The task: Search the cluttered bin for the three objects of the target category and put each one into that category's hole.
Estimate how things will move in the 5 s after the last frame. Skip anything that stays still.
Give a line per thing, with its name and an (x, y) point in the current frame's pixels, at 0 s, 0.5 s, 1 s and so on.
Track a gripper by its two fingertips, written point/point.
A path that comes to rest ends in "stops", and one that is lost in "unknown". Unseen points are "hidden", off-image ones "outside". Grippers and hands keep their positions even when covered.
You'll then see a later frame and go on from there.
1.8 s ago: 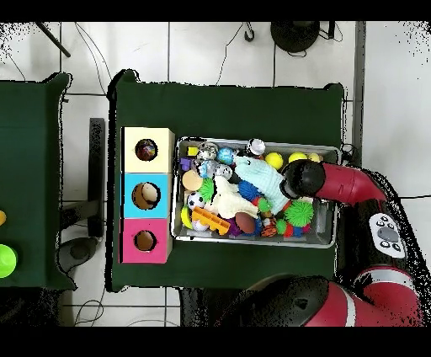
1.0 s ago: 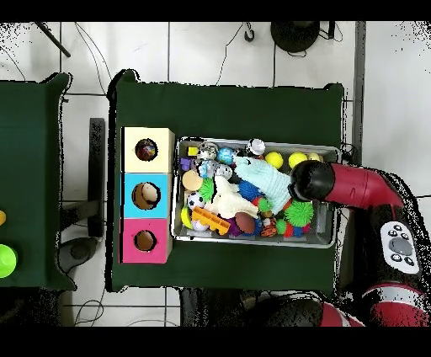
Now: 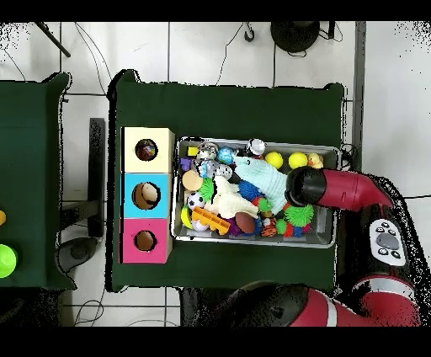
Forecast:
gripper: (304, 180)/(314, 187) (303, 180)/(313, 187) (303, 179)/(314, 186) (305, 176)/(315, 183) (305, 174)/(315, 181) (305, 173)/(315, 180) (305, 172)/(315, 179) (308, 171)/(318, 178) (308, 171)/(316, 176) (311, 171)/(312, 171) (311, 171)/(311, 172)

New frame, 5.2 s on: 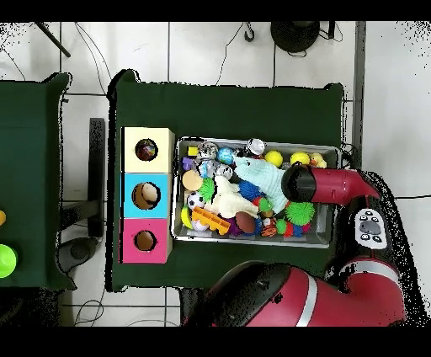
gripper: (309, 171)/(310, 172) (305, 171)/(305, 172) (305, 165)/(305, 165) (301, 148)/(302, 149) (287, 137)/(287, 137) (267, 129)/(268, 129) (250, 131)/(250, 132) (233, 132)/(233, 132) (216, 130)/(217, 130) (193, 129)/(193, 129) (185, 133)/(186, 134)

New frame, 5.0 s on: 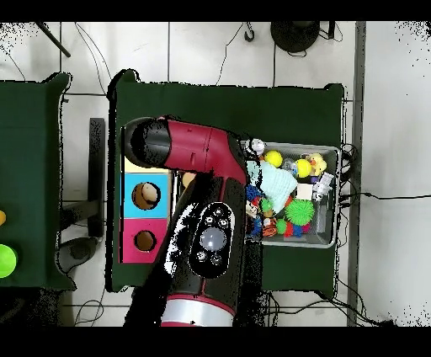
gripper: (185, 133)/(186, 134) (187, 138)/(187, 138) (185, 139)/(186, 139) (180, 142)/(181, 142) (172, 142)/(172, 142) (171, 143)/(171, 144) (169, 143)/(169, 143) (160, 144)/(160, 144) (150, 153)/(150, 153) stops

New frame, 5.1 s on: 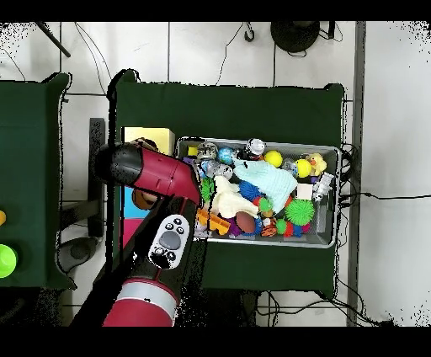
three-colour sorting box with holes: (147, 195) (147, 195) (149, 196) (148, 196) (148, 196) (147, 195) (147, 195) (148, 199) stops
gripper: (153, 154)/(154, 154) (155, 154)/(155, 154) (150, 145)/(157, 154) (150, 145)/(157, 154) (150, 145)/(157, 154) (154, 154)/(154, 154) (153, 156)/(153, 156) (154, 160)/(154, 160) (156, 166)/(156, 166) (156, 166)/(156, 166) (154, 162)/(156, 164)

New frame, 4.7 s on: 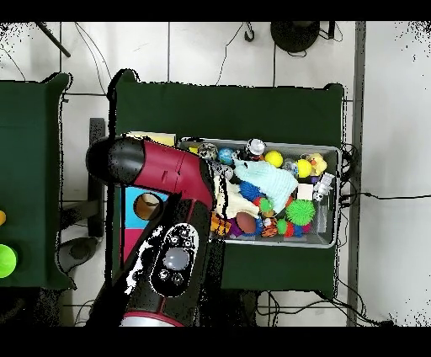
three-colour sorting box with holes: (150, 203) (150, 201) (150, 195) stops
gripper: (156, 165)/(156, 165) (156, 158)/(157, 160) (161, 149)/(162, 150) (166, 147)/(166, 147) (166, 147)/(166, 147) (163, 147)/(163, 147) (160, 149)/(160, 149) (151, 145)/(151, 145) (145, 139)/(145, 139) (148, 137)/(148, 137) (170, 130)/(170, 130)

